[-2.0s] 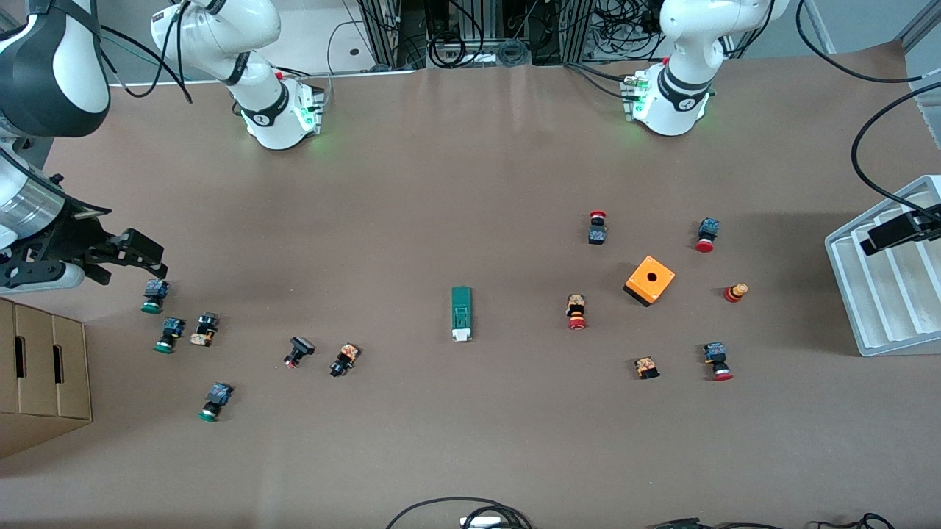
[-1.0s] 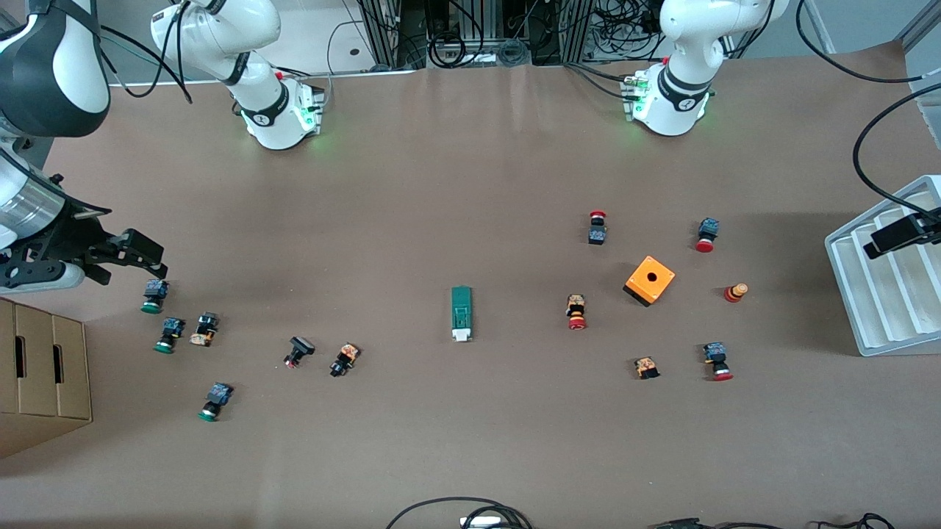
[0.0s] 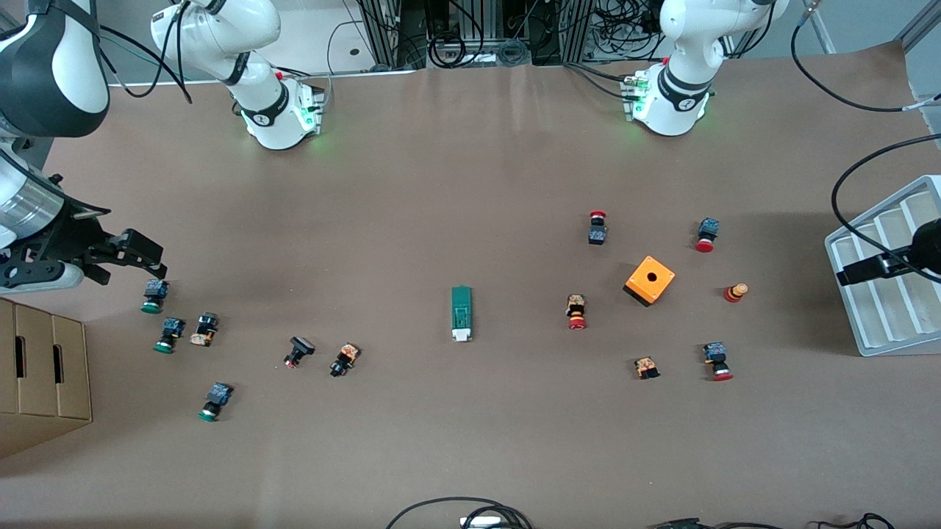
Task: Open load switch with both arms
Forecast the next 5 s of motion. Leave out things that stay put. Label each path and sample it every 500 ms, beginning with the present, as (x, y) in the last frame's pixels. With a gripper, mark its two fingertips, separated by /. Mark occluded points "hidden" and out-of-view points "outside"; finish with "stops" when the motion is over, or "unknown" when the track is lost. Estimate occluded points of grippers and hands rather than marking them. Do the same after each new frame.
robot's left gripper: (843, 279)/(896, 266) (836, 283)/(889, 270) (798, 286)/(855, 279) (777, 312)/(835, 308) (709, 331)/(766, 333) (629, 326)/(681, 323) (576, 318)/(626, 314) (530, 300)/(578, 293) (493, 289)/(538, 280) (477, 296)/(520, 288) (468, 292)/(510, 284)

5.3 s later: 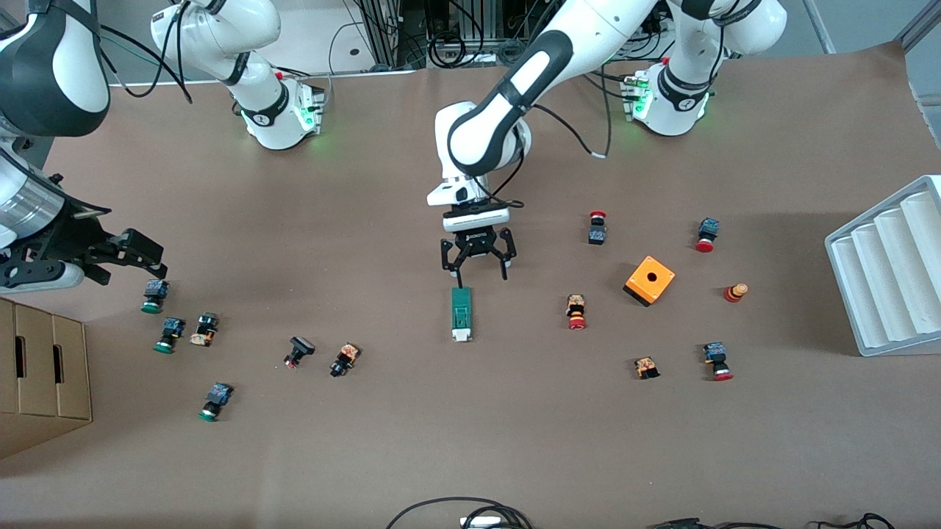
robot's left gripper: (463, 290)/(504, 282) (454, 289)/(494, 282) (443, 300)/(483, 295) (440, 308)/(479, 303) (438, 310)/(477, 305) (442, 310)/(479, 306) (439, 308)/(476, 303) (441, 308)/(478, 303) (436, 303)/(473, 298) stops
robot's right gripper: (112, 281)/(164, 275) (151, 287)/(202, 279) (186, 302)/(235, 292) (256, 327)/(299, 328) (324, 313)/(364, 330) (365, 313)/(398, 343) (367, 312)/(396, 345) (393, 299)/(418, 335) (411, 299)/(429, 338) (424, 300)/(440, 339) (440, 299)/(452, 338)

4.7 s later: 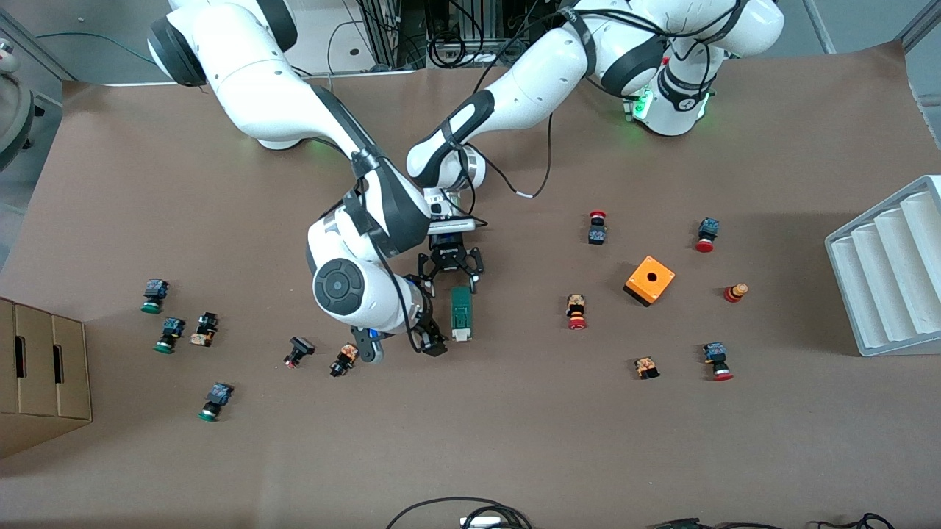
robot's right gripper: (430, 300)/(445, 340) (443, 300)/(453, 339) (457, 311)/(461, 350) (460, 320)/(462, 355) (461, 326)/(462, 356) (465, 325)/(465, 351) (468, 322)/(468, 348) stops

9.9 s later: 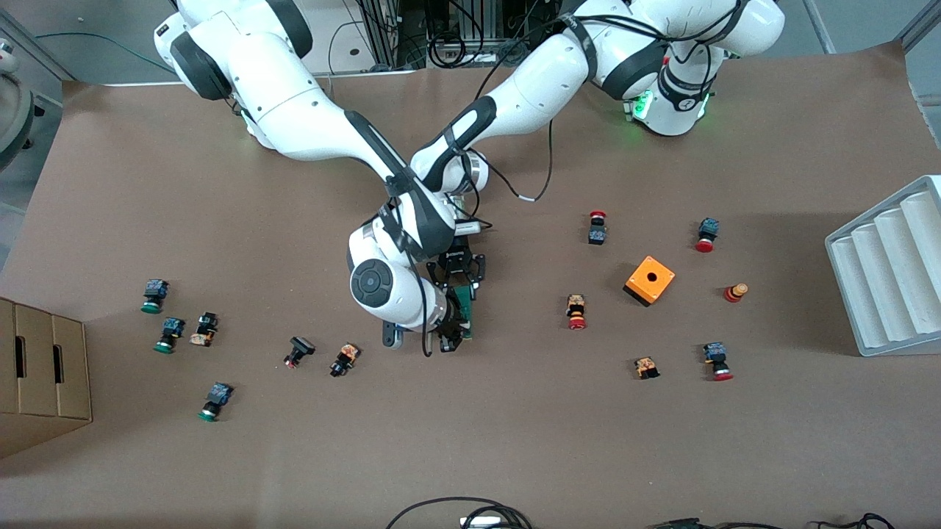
robot's right gripper: (465, 324)/(465, 332) (462, 315)/(463, 322) (463, 312)/(463, 319) (462, 309)/(463, 316) (462, 308)/(463, 315) (463, 294)/(464, 306) (461, 291)/(463, 302) (462, 289)/(464, 303) (463, 290)/(465, 305) (462, 296)/(463, 311) (463, 300)/(464, 310)

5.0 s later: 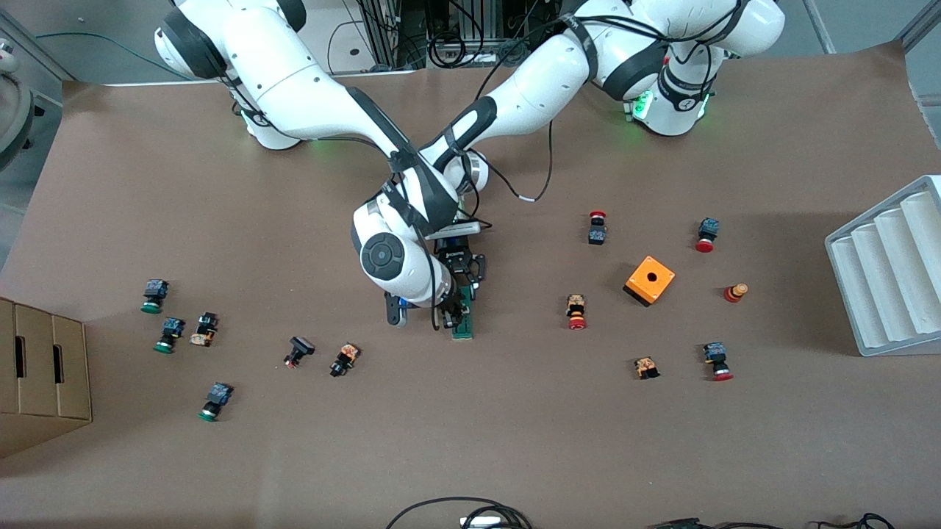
robot's left gripper: (451, 306)/(473, 303) (451, 306)/(473, 303) (451, 306)/(473, 303) (451, 306)/(473, 303) (451, 306)/(473, 303) (451, 306)/(473, 303) (451, 306)/(473, 303) (451, 307)/(473, 303) (444, 305)/(473, 300) (441, 301)/(477, 294) (442, 293)/(477, 283)
robot's right gripper: (463, 300)/(464, 310) (465, 300)/(466, 308) (464, 301)/(465, 308) (464, 301)/(465, 308) (466, 297)/(467, 303) (466, 296)/(467, 303) (466, 294)/(467, 301) (460, 298)/(462, 313) (426, 288)/(442, 326) (334, 285)/(361, 318) (235, 282)/(273, 300)

